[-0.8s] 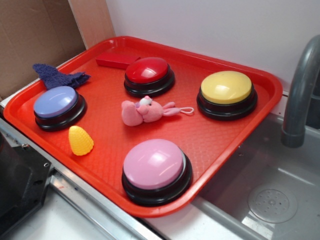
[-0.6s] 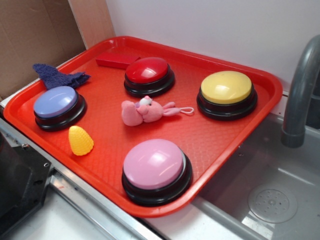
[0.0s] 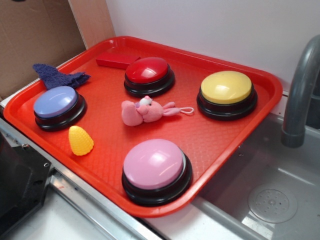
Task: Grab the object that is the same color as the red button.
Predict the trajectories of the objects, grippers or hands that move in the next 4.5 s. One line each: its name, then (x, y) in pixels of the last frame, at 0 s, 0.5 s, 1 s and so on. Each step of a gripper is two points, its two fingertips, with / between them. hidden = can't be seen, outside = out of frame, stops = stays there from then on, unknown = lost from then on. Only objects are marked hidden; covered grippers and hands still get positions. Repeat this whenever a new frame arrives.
red rectangular block: (118, 61) (118, 61) (118, 61) (118, 61) (118, 61) (118, 61) (112, 56) (97, 42) (81, 29) (69, 19)
robot's right gripper: outside outside/(56, 18) (93, 18)/(94, 43) (126, 32)/(123, 57) (126, 42)/(120, 65) (123, 50)/(115, 70) (131, 55)/(122, 73) (133, 58)/(126, 71) (111, 49)/(112, 63) (66, 9)/(82, 19)

